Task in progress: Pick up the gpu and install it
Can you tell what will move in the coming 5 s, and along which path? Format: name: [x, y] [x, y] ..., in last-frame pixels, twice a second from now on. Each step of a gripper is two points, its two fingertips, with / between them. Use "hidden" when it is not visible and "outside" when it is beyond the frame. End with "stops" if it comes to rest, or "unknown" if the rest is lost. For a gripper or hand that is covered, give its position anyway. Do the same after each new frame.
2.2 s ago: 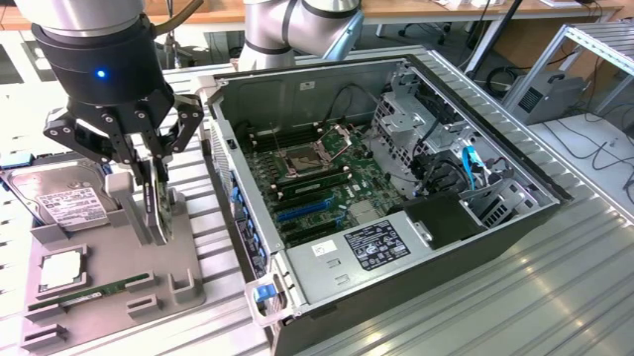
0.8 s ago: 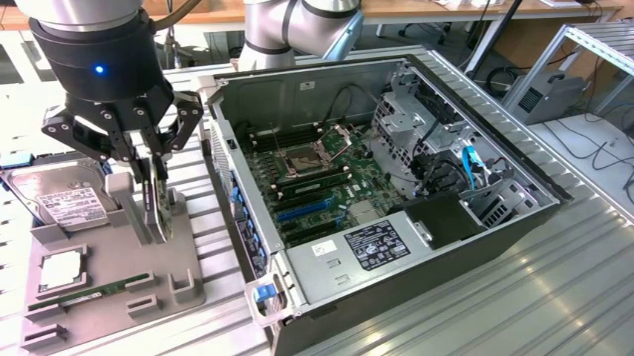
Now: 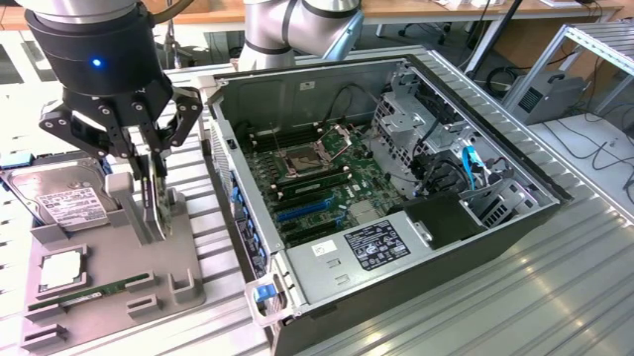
graphics card: [154, 190] [153, 188] [153, 186] [152, 185] [151, 183] [150, 181] [150, 179] [149, 177] [149, 174] stops
gripper: [161, 171]/[145, 174] [160, 168]/[144, 171] [160, 167]/[143, 169] [159, 165]/[142, 168] [159, 164]/[142, 167] [158, 162]/[141, 165] [158, 160]/[140, 163] [157, 157]/[139, 160] [156, 154]/[138, 157] [155, 152]/[137, 154] [154, 149]/[136, 152]

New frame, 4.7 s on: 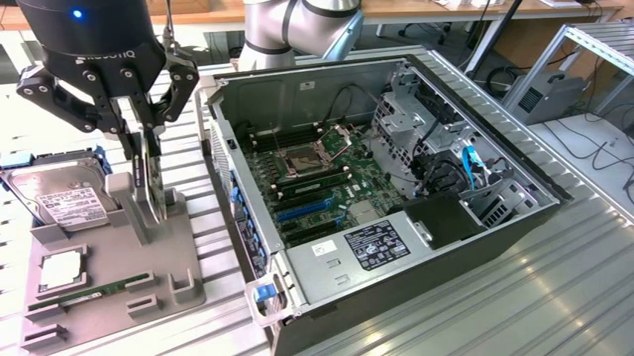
graphics card: [147, 171] [146, 169] [145, 167] [145, 165] [144, 163] [143, 162] [143, 160] [142, 159] [141, 157] [140, 154] [139, 152]
gripper: [155, 151]/[137, 153] [154, 148]/[136, 151] [153, 145]/[135, 148] [152, 143]/[134, 146] [152, 141]/[133, 144] [151, 140]/[132, 142] [150, 138]/[132, 141] [150, 136]/[131, 139] [149, 134]/[130, 137] [149, 132]/[130, 135] [148, 129]/[128, 132]

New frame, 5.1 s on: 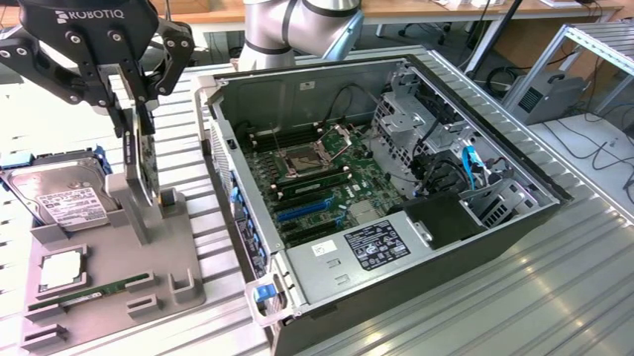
graphics card: [139, 151] [141, 151] [143, 151] [146, 150] [151, 149] [156, 149] [160, 148] [162, 147] [165, 147] [167, 146] [170, 146]
gripper: [147, 129]/[128, 131] [147, 128]/[128, 131] [149, 128]/[130, 131] [155, 128]/[136, 130] [159, 127]/[140, 130] [163, 127]/[144, 130] [167, 127]/[148, 130] [170, 127]/[151, 129] [173, 127]/[154, 129] stops

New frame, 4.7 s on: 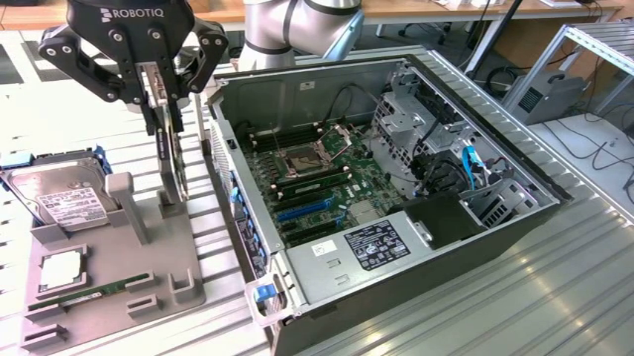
graphics card: [168, 146] [171, 146] [174, 145] [177, 144] [180, 144] [183, 144] [186, 143] [190, 143] [193, 142] stops
gripper: [176, 126]/[158, 129] [178, 126]/[160, 129] [182, 126]/[163, 128] [184, 126]/[166, 128] [187, 125]/[169, 128] [189, 125]/[171, 127] [192, 124]/[174, 127] [195, 124]/[177, 126] [198, 123]/[180, 126] [201, 123]/[183, 125] [204, 122]/[186, 125]

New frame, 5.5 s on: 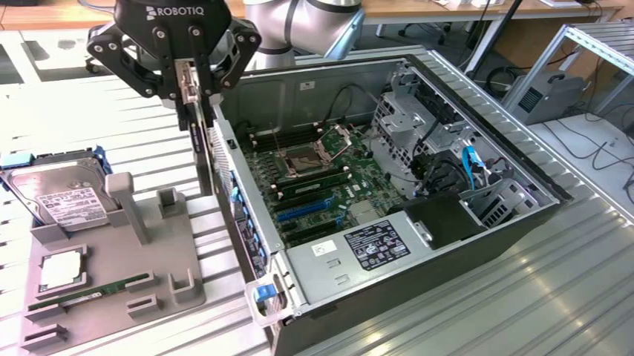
graphics card: [200, 140] [204, 140] [207, 139] [209, 139] [212, 139] [214, 139] [217, 138] [220, 138] [222, 137] stops
gripper: [206, 122]/[189, 124] [209, 122]/[191, 124] [212, 121]/[195, 123] [215, 120]/[198, 123] [217, 120]/[201, 122] [221, 119]/[204, 122] [224, 119]/[207, 121] [226, 118]/[209, 121] [228, 118]/[212, 120] stops

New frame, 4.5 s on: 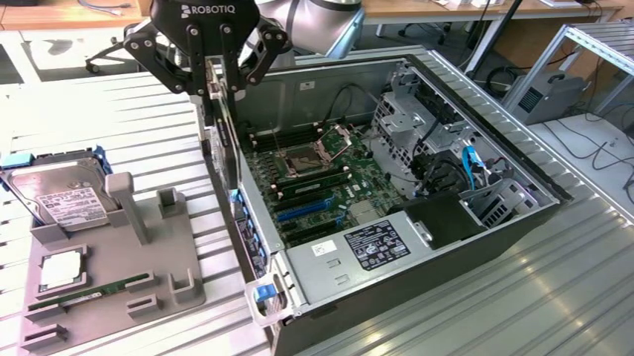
graphics card: [225, 136] [227, 136] [229, 136] [230, 136] [232, 135] [234, 135] [237, 134] [238, 134] [240, 133] stops
gripper: [230, 118]/[213, 120] [231, 118]/[215, 120] [233, 117]/[217, 120] [236, 117]/[219, 119] [238, 116]/[222, 119] [240, 116]/[223, 118] [241, 116]/[225, 118] [242, 116]/[226, 118] [244, 115]/[228, 118] stops

